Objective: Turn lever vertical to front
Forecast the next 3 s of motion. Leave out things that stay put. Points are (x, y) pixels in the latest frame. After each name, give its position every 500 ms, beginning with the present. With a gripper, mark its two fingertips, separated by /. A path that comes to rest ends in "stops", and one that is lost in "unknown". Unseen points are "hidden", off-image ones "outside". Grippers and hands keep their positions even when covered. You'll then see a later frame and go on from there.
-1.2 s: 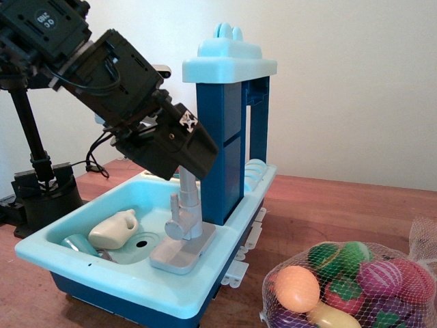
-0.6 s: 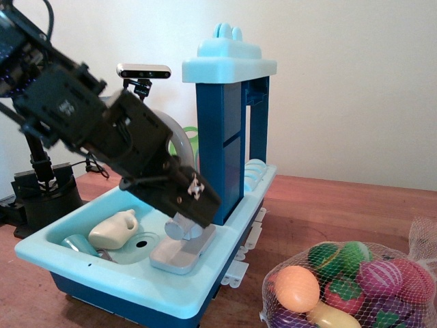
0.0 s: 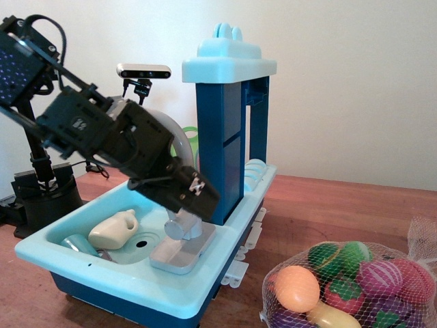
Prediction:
gray faucet lever: (171, 208) (168, 209) (166, 209) (162, 212) stops
black robot gripper: (211, 210)/(214, 204) (236, 201)/(239, 195) (216, 208)/(219, 202) (187, 209)/(190, 203) (170, 211)/(173, 205) (144, 224)/(148, 219) (126, 205)/(129, 200)

